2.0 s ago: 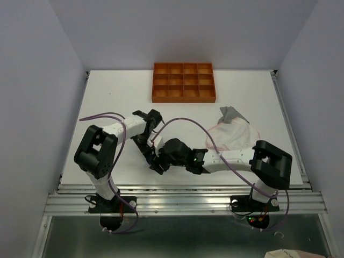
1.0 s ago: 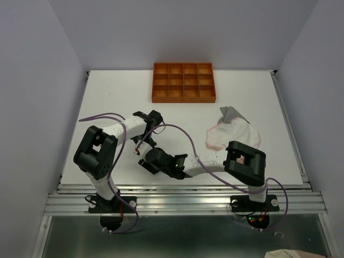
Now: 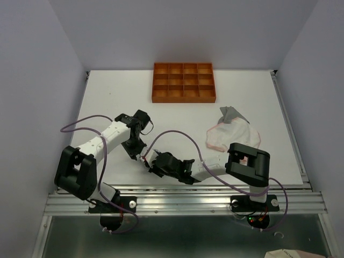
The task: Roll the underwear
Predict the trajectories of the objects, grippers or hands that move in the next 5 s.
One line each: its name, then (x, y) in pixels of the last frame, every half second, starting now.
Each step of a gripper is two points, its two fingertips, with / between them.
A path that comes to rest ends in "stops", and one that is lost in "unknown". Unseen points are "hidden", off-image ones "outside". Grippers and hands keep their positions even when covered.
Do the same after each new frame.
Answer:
navy blue underwear: (147, 163) (147, 164) (146, 165) (146, 166) (149, 166) (154, 162) stops
robot's left gripper: (136, 159)/(140, 156) (148, 149)/(148, 149) (156, 157)/(156, 157) (153, 160)/(153, 160) (152, 160)/(152, 160) (153, 158)/(153, 158) (155, 156)/(155, 156) (149, 147)/(151, 146) (141, 152)/(149, 149) (143, 159)/(150, 155) (143, 160)/(152, 153)
robot's right gripper: (149, 167)/(149, 167) (149, 169)/(149, 169) (148, 170)/(148, 170) (148, 171)/(148, 171) (151, 171)/(151, 171) (159, 165)/(159, 165) (156, 165)/(156, 165) (156, 163)/(156, 163) stops

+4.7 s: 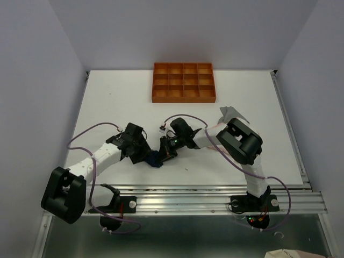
robot's left gripper: (143, 159)/(152, 154) (143, 163)/(152, 157) (150, 158)/(151, 157) (150, 157)/(151, 156) (152, 155)/(153, 154) (151, 155)/(152, 154) (151, 155)/(152, 154) (150, 154)/(151, 153) (141, 152)/(150, 146) (138, 153)/(149, 146) (144, 154)/(154, 146)
robot's right gripper: (157, 163)/(157, 163) (157, 163)/(157, 163) (156, 162)/(159, 162) (160, 156)/(165, 150) (152, 165)/(156, 156) (153, 164)/(155, 156) (155, 161)/(156, 154) (156, 156)/(156, 156) (156, 156)/(156, 156) (159, 152)/(159, 152) (155, 152)/(156, 152)

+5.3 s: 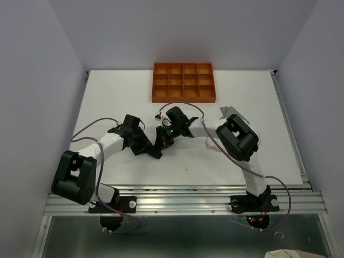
navy blue underwear: (154, 152) hidden hidden hidden hidden hidden hidden hidden hidden (157, 137) (168, 112)
robot's left gripper: (145, 151)/(151, 147) (147, 149)/(150, 146) (147, 148)/(150, 146) (147, 149)/(151, 146) (147, 149)/(150, 147) (147, 149)/(150, 147) (146, 148)/(149, 146) (145, 148)/(148, 147) (142, 148)/(148, 145) (136, 125)/(146, 119) (136, 96)/(147, 90)
robot's right gripper: (154, 151)/(155, 151) (153, 150)/(156, 149) (154, 145)/(162, 140) (145, 155)/(150, 145) (147, 156)/(151, 147) (148, 155)/(152, 146) (151, 154)/(153, 145) (153, 151)/(154, 148) (153, 151)/(154, 148) (162, 141)/(164, 139) (174, 113)/(177, 111)

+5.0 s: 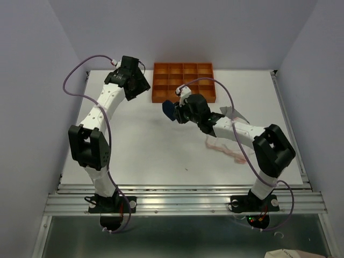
navy blue underwear: (169, 110) (203, 81) (218, 73) (217, 74) (214, 75) hidden hidden hidden (205, 88) (205, 90) (205, 91)
robot's left gripper: (136, 96)/(147, 90) (147, 87)/(157, 84) (148, 90)/(156, 89) (152, 90)/(156, 90) (153, 91)/(154, 90) stops
robot's right gripper: (175, 113)/(177, 111) (208, 81)/(211, 80) (221, 78)/(224, 77) (221, 79)/(223, 77) (218, 81)/(220, 79) (212, 81)/(214, 78) (208, 89)/(209, 87) (208, 91)/(209, 89) (208, 93)/(210, 91) (208, 96)/(210, 94) (208, 96)/(210, 95)

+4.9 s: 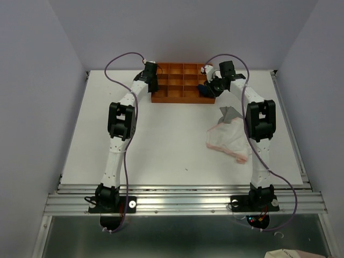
robot's right gripper: (208, 96)/(210, 94) (208, 96)/(210, 94) (206, 96)/(211, 90) (203, 92)/(209, 85) (201, 87)/(207, 81) (199, 88)/(204, 83) (200, 89)/(202, 86) (201, 91)/(203, 90) (199, 92)/(203, 88) (199, 91)/(204, 87) (198, 83)/(206, 78)

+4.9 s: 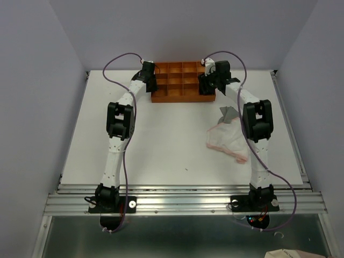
white underwear with pink trim: (233, 139) (233, 139) (233, 139) (233, 139) (233, 139) (233, 140) (234, 142) (213, 129) (170, 123) (151, 127) (168, 137)
grey underwear: (232, 119) (232, 119) (232, 119) (232, 119) (232, 119) (232, 119) (232, 120) (222, 132) (218, 131) stops
robot's left gripper: (152, 90)/(153, 90) (152, 91)/(153, 90) (146, 92)/(157, 89) (140, 80)/(154, 74) (134, 124)/(148, 116) (136, 134)/(150, 126) (138, 137)/(152, 129) (140, 135)/(154, 127) (128, 135)/(142, 125) (117, 138)/(131, 126) (131, 142)/(146, 133)
robot's right gripper: (199, 88)/(206, 83) (199, 77)/(207, 72) (200, 76)/(214, 71) (216, 80)/(233, 80) (198, 122)/(215, 120) (206, 140)/(214, 139) (213, 141)/(213, 141) (209, 107)/(209, 107) (161, 100)/(161, 100) (166, 106)/(166, 106) (189, 117)/(200, 119)

